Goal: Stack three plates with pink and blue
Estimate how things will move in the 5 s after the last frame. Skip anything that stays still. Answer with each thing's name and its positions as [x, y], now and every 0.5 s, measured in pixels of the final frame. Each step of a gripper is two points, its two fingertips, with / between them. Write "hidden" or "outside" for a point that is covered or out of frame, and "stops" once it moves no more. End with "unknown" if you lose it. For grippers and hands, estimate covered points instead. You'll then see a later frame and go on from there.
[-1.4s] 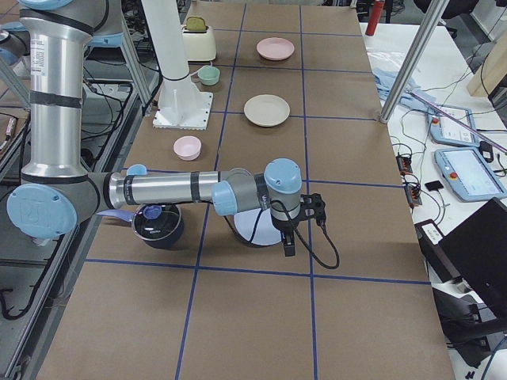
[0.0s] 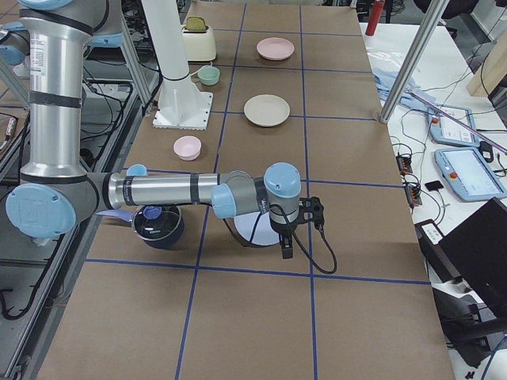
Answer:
pink plate: [275, 48] [275, 48] [275, 48] [275, 48] [275, 48] [275, 48] [275, 48] [275, 49] [276, 55] [276, 61] [275, 70]
left gripper: outside outside outside outside outside [275, 34]/[275, 31] [274, 38]/[274, 36] [273, 43]/[273, 40] [274, 48]/[274, 46] [275, 53]/[275, 51] [274, 61]/[274, 59]
right gripper: [288, 258]/[287, 249] [287, 260]/[286, 250] [285, 262]/[285, 252] [285, 263]/[285, 253] [286, 264]/[286, 254] [286, 264]/[286, 255] [286, 264]/[286, 255] [286, 263]/[286, 254] [288, 256]/[287, 247] [290, 250]/[288, 241] [291, 245]/[289, 236]

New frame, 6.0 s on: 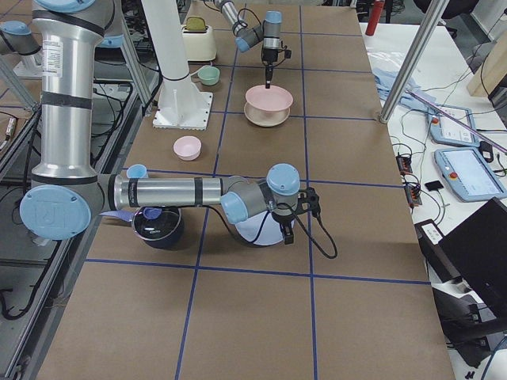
pink plate: [269, 98] [268, 102] [267, 107] stops
blue plate: [261, 223] [262, 221] [263, 220] [264, 218] [265, 216] [266, 214] [272, 194] [280, 162] [288, 129] [273, 101] [270, 100]
left gripper: [268, 88]/[268, 86] [271, 80]/[271, 77] [273, 71]/[273, 68] [275, 66]/[275, 62] [276, 65]/[276, 61] [276, 64]/[276, 61] [276, 60]/[277, 56] [276, 52]/[278, 49] [276, 44]/[280, 41] stops
right gripper: [289, 244]/[288, 235] [287, 249]/[285, 240] [285, 254]/[283, 245] [282, 256]/[281, 247] [279, 255]/[278, 246] [276, 253]/[275, 245] [278, 229]/[278, 222] [286, 189]/[285, 184] [293, 148]/[292, 145] [270, 118]/[269, 114] [264, 117]/[264, 114]

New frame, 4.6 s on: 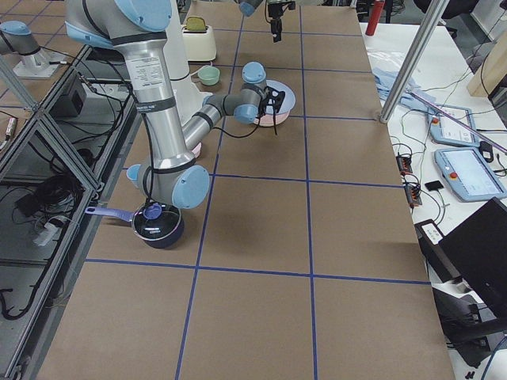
blue plate: [271, 97] [270, 101] [268, 105] stops
left gripper: [276, 42]/[279, 40] [275, 42]/[279, 40] [275, 41]/[279, 40] [275, 39]/[279, 37] [274, 27]/[280, 23] [273, 20]/[281, 14] outside outside outside outside outside
right gripper: [266, 113]/[266, 110] [263, 118]/[264, 114] [261, 123]/[262, 118] [260, 133]/[261, 128] [269, 176]/[269, 169] [271, 212]/[271, 205] [264, 240]/[264, 232] [258, 264]/[258, 254] [261, 259]/[261, 249] stops

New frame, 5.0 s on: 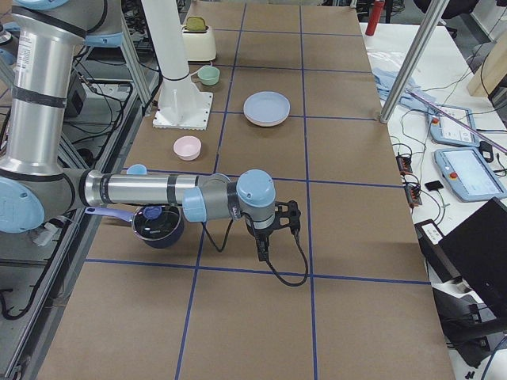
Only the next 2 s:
right gripper: [264, 261]/[263, 252] [271, 261]/[271, 251] [279, 260]/[278, 250] [285, 262]/[284, 253] [288, 265]/[288, 256]

